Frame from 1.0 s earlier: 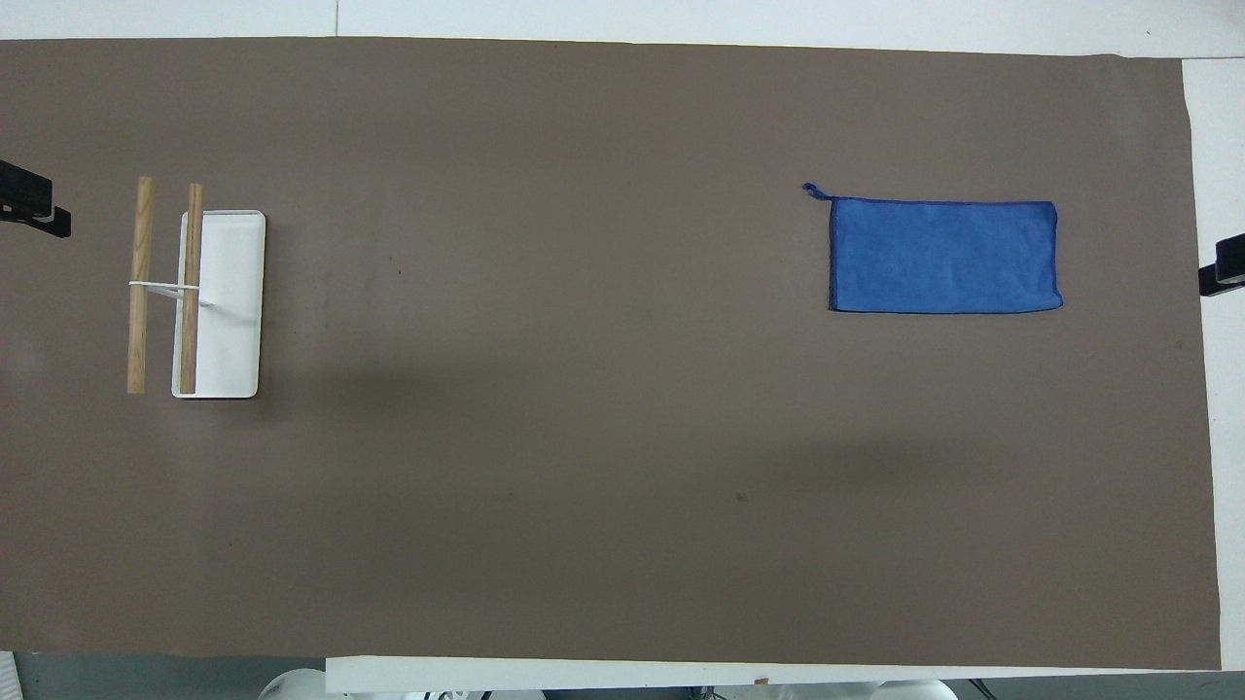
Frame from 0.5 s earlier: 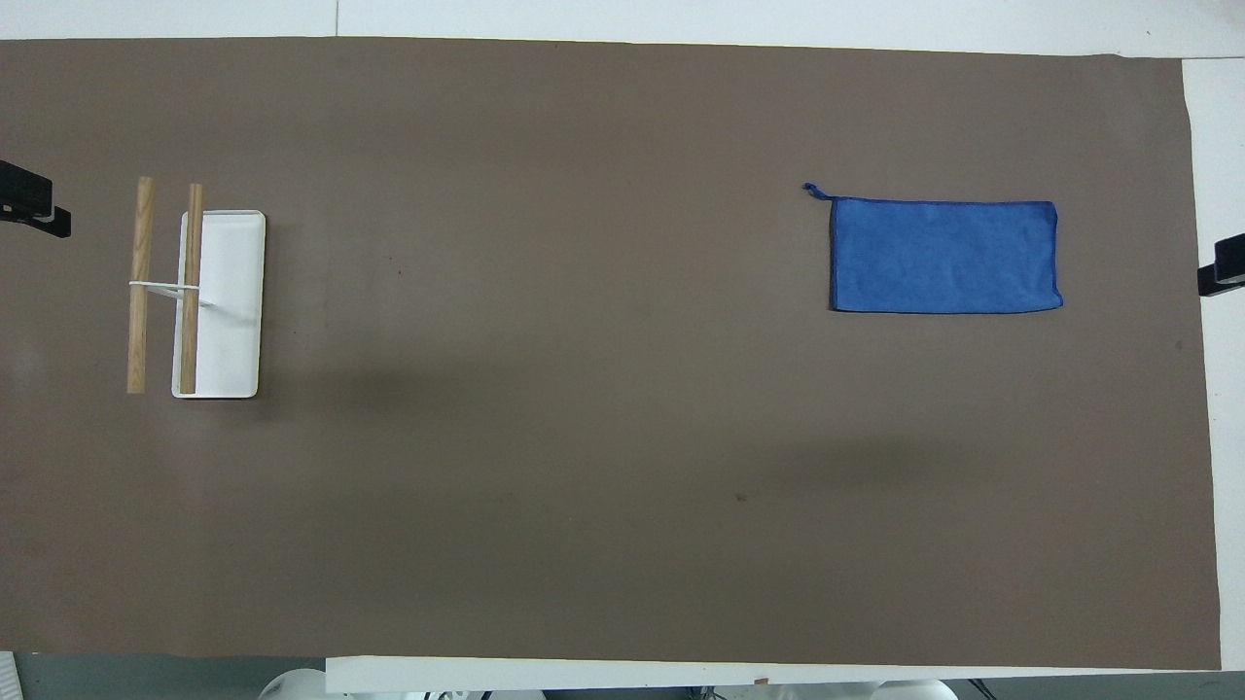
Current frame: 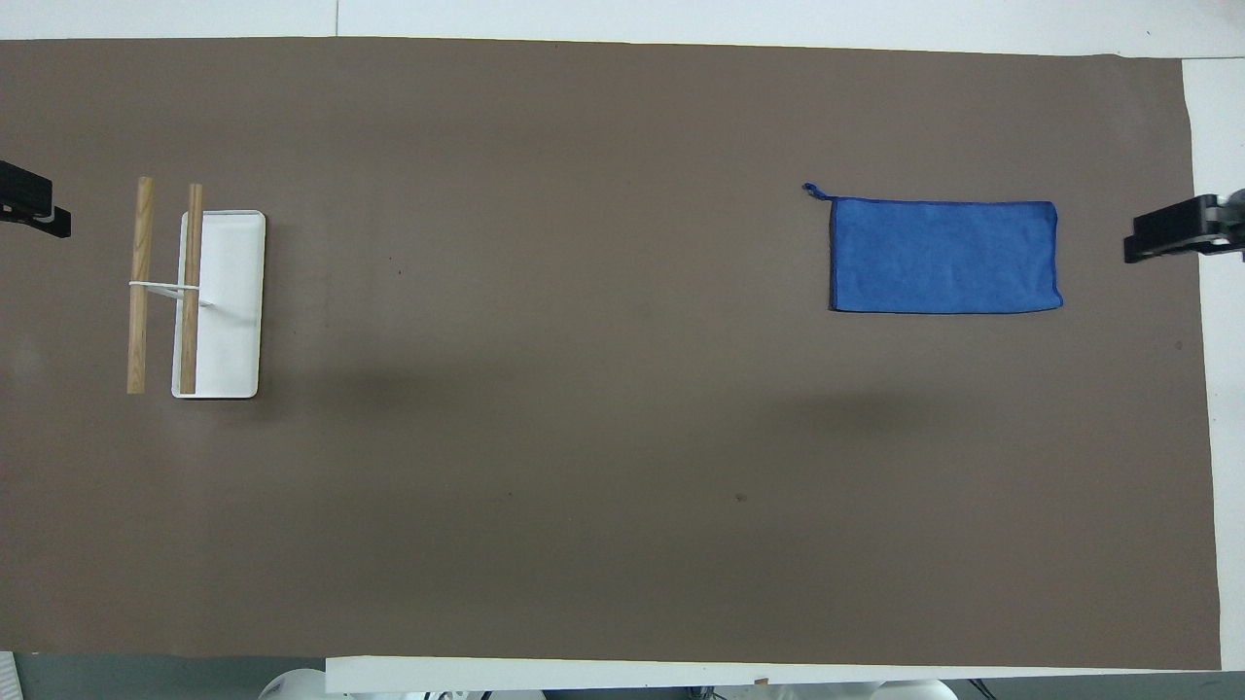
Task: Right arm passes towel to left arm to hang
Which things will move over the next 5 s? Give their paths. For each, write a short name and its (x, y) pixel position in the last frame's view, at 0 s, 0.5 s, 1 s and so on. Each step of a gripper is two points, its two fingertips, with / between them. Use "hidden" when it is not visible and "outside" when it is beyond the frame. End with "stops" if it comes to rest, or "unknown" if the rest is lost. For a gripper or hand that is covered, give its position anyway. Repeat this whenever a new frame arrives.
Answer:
blue towel: (945, 255) (945, 255) (945, 255) (945, 255) (945, 255) (943, 259) (901, 260) (752, 229) (587, 265) (502, 276) (506, 276)
robot's left gripper: (55, 224)/outside (55, 224)/outside (55, 224)/outside (55, 224)/outside (55, 224)/outside (55, 224)/outside (56, 228)/outside (106, 224)/(7, 256) (362, 197)/(296, 257) (461, 205)/(424, 284) (471, 231)/(445, 291)
robot's right gripper: (1231, 246)/(1121, 246) (1026, 222)/(949, 226) (991, 273)/(925, 274) (975, 272)/(917, 274) (972, 278)/(915, 284) (959, 280)/(928, 283) (924, 270)/(919, 270) (759, 228)/(755, 226) (599, 235)/(596, 230) (532, 247)/(529, 242) (536, 247)/(533, 242)

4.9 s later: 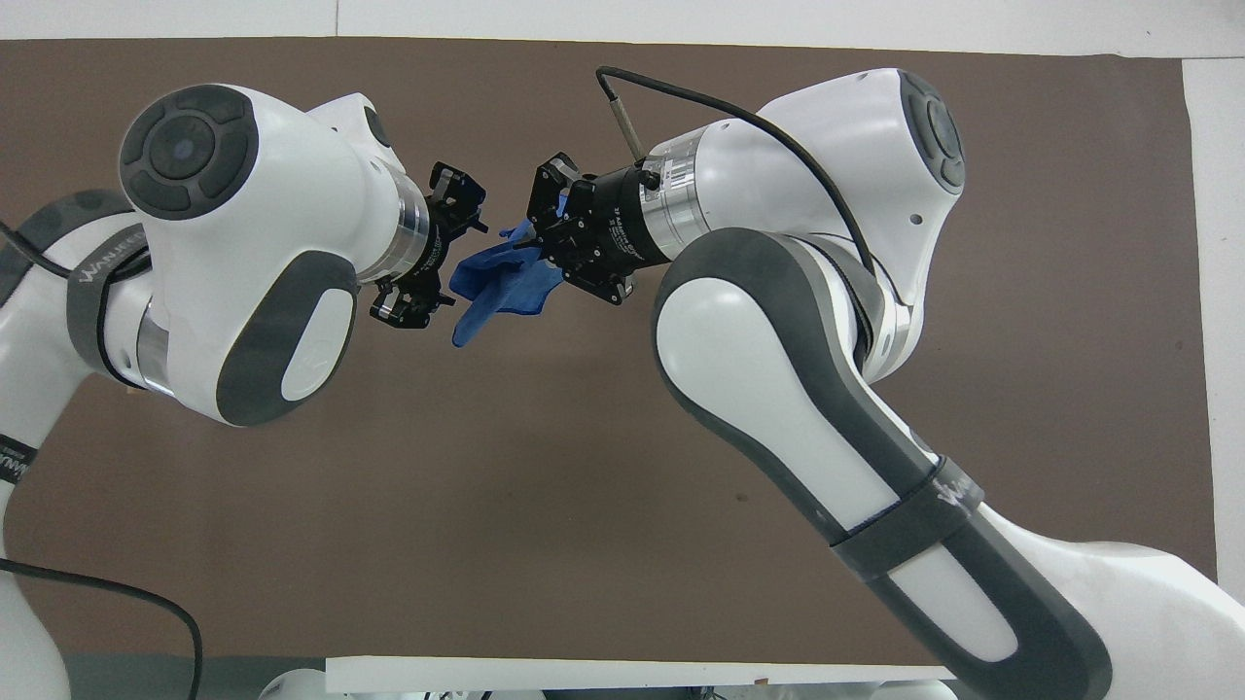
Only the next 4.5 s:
blue towel: (506, 276) (509, 276) (515, 280) (471, 233) (338, 240) (216, 214) (155, 229) (139, 228) (164, 229) (192, 228)
robot's left gripper: (473, 225)/(442, 295) (461, 261)/(461, 263) (461, 260)/(461, 262) (450, 202)/(450, 203) (280, 173)/(279, 174) (127, 159)/(126, 160) (11, 182)/(9, 183) outside (31, 216)/(30, 217) (35, 272)/(22, 281)
robot's right gripper: (536, 247)/(533, 242) (536, 247)/(533, 242) (540, 253)/(530, 236) (640, 244)/(581, 188) (933, 183)/(851, 170) (1219, 227)/(1095, 218) outside/(1198, 248) outside/(1179, 278) outside/(1185, 308) outside/(1170, 313)

